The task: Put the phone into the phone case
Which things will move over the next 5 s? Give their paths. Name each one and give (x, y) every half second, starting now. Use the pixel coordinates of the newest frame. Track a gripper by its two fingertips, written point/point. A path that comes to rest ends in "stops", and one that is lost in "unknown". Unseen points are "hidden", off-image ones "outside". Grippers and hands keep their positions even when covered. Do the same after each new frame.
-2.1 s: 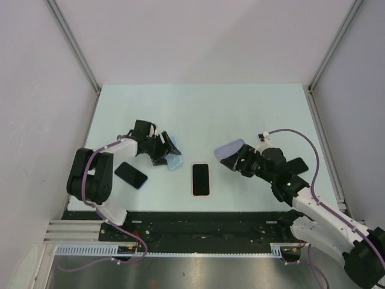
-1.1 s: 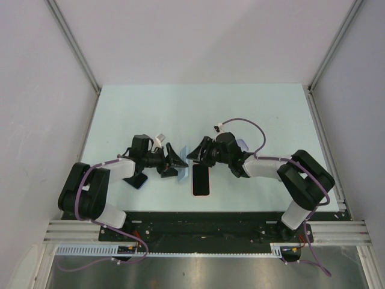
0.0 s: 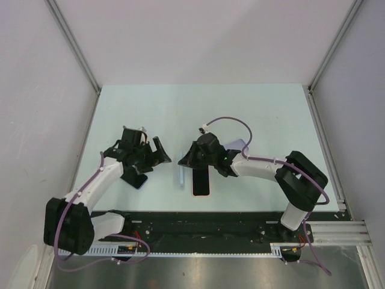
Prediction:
light blue phone case: (181, 170) (174, 174) (175, 173) (177, 171) stops
black phone with blue edge: (131, 175) (131, 175) (131, 175) (131, 175) (133, 172) (139, 165) (140, 159) (140, 158) (143, 162) (146, 165) (147, 166)
robot's left gripper: (153, 169)/(169, 160) (119, 177)/(135, 162) (118, 182)/(133, 168) (122, 181)/(137, 167) (134, 182)/(146, 168) (145, 172)/(157, 158) (149, 150)/(163, 138) (131, 147)/(134, 145) (130, 156)/(130, 156) (133, 173)/(142, 167) (132, 163)/(151, 158)
robot's right gripper: (181, 163)/(181, 163) (171, 167)/(171, 167) (166, 168)/(167, 168) (173, 166)/(176, 166) (170, 163)/(186, 164) (182, 154)/(199, 156) (187, 153)/(205, 155) (187, 150)/(205, 152) (186, 149)/(203, 151) (183, 154)/(200, 155) (181, 155)/(199, 155)

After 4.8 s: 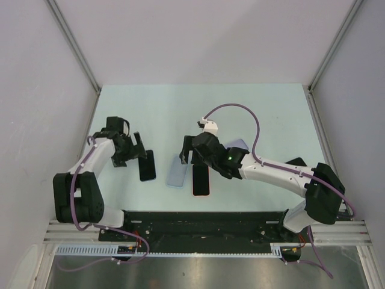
black phone with blue edge: (147, 166) (147, 166) (147, 166) (148, 165) (149, 164) (154, 165) (176, 166) (177, 168) (177, 170) stops
robot's left gripper: (127, 165)/(145, 157) (135, 163)/(154, 161) (137, 165)/(155, 163) (139, 165)/(154, 164) (142, 164)/(156, 163) (145, 163)/(160, 162) (170, 162)/(185, 164) (172, 163)/(187, 166) (171, 166)/(185, 169) (168, 162)/(185, 165) (160, 164)/(172, 160)
robot's right gripper: (182, 155)/(199, 155) (182, 156)/(200, 155) (183, 155)/(201, 154) (185, 154)/(203, 153) (187, 155)/(205, 154) (187, 155)/(205, 154) (200, 158)/(218, 159) (203, 156)/(220, 158) (203, 156)/(219, 158) (201, 156)/(217, 158) (188, 167)/(199, 168)

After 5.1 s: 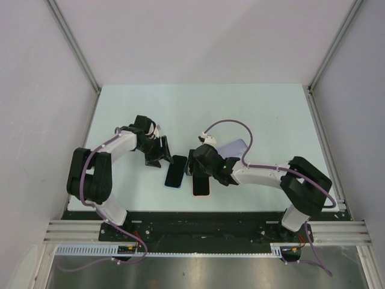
robot's left gripper: (161, 166)/(172, 162) (164, 170)/(175, 165) (165, 170)/(169, 169) (165, 171)/(169, 169) (161, 172)/(169, 167) (164, 171)/(167, 169) (163, 172)/(166, 170) (162, 173)/(165, 172) (162, 174)/(164, 172) (163, 176)/(164, 174) (163, 177)/(164, 176)
robot's right gripper: (186, 169)/(196, 170) (180, 171)/(183, 171) (178, 170)/(184, 170) (171, 169)/(183, 169) (170, 166)/(182, 167) (169, 165)/(181, 166) (167, 161)/(177, 163) (167, 160)/(175, 163) stops

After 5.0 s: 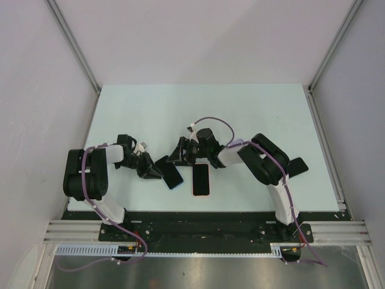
robot's left gripper: (163, 177)/(164, 176) (160, 180)/(164, 176) (155, 178)/(160, 174) (161, 176)/(162, 175) (162, 176)/(163, 175) stops
robot's right gripper: (167, 161)/(174, 164) (167, 166)/(175, 169) (169, 171)/(179, 172) (167, 173)/(178, 174) (169, 166)/(177, 170) (170, 163)/(177, 169) (172, 165)/(177, 169) (173, 167)/(177, 170) (173, 170)/(178, 172) stops

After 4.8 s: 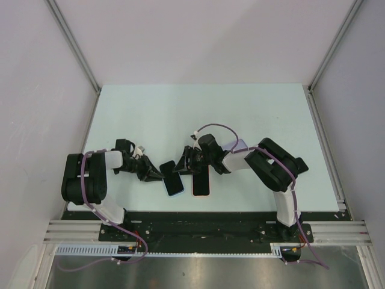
light blue phone case: (172, 179) (171, 179) (172, 179) (173, 180) (174, 181) (188, 163) (191, 165) (192, 168) (194, 167) (197, 170) (197, 176)
black phone with blue edge: (171, 178) (171, 178) (171, 179) (173, 179) (174, 180) (188, 162) (190, 165) (191, 167) (194, 167) (197, 169) (197, 175)
robot's left gripper: (164, 178)/(165, 177) (163, 179)/(165, 176) (164, 179)/(166, 176) (167, 179)/(168, 177) (166, 179)/(169, 175) (165, 149)/(170, 145) (181, 147)/(183, 147) (183, 151)/(183, 151) (185, 152)/(185, 151) (186, 154)/(186, 153) (187, 160)/(186, 160)
robot's right gripper: (172, 171)/(178, 173) (171, 170)/(177, 173) (169, 171)/(175, 174) (167, 178)/(172, 180) (172, 182)/(174, 182) (185, 163)/(185, 163) (188, 169)/(189, 169) (187, 169)/(187, 169) (188, 166)/(189, 165) (191, 168)/(191, 167) (192, 177)/(191, 176)

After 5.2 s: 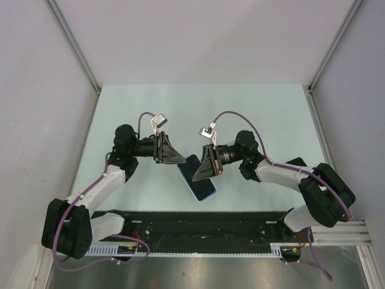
light blue phone case: (197, 178) (197, 181) (200, 182) (201, 179) (201, 179) (202, 177) (202, 176) (203, 174) (202, 172) (201, 170) (199, 162)
black phone with blue edge: (197, 178) (197, 181) (200, 181) (201, 179) (201, 178) (202, 177) (202, 175) (203, 173) (202, 172) (201, 169) (199, 162)
robot's right gripper: (192, 179)/(191, 178) (192, 182)/(191, 182) (192, 175)/(192, 175) (192, 172)/(192, 172) (192, 170)/(192, 171) (192, 169)/(192, 170) (191, 166)/(191, 166) (192, 164)/(192, 164) (192, 161)/(191, 162) (192, 158)/(192, 158) (194, 144)/(194, 144)

